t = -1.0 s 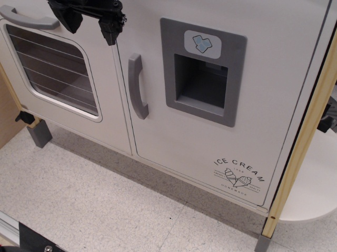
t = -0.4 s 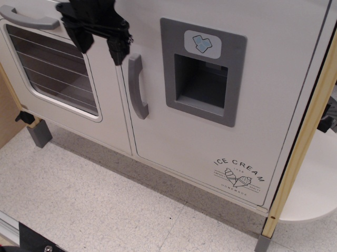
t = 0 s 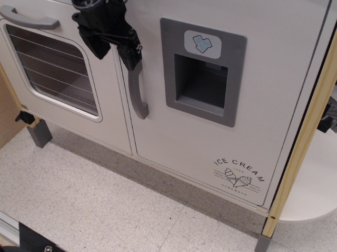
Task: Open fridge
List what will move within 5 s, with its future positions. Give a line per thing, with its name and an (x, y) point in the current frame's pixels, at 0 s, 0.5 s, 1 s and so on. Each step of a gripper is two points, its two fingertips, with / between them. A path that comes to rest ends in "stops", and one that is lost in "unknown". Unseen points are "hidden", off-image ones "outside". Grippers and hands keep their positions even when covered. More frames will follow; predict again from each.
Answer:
white toy fridge door: (214, 88) (214, 88) (214, 88) (214, 88) (214, 88) (204, 92) (195, 96) stops
black robot gripper: (101, 59)/(131, 70) (105, 67)/(134, 77) (118, 80)/(137, 86) (124, 88)/(135, 91) (125, 88)/(136, 91) (113, 107)/(123, 111) (78, 117)/(94, 125) (23, 96)/(52, 107) (22, 65)/(56, 67) (56, 54)/(89, 56) (68, 38)/(103, 42)

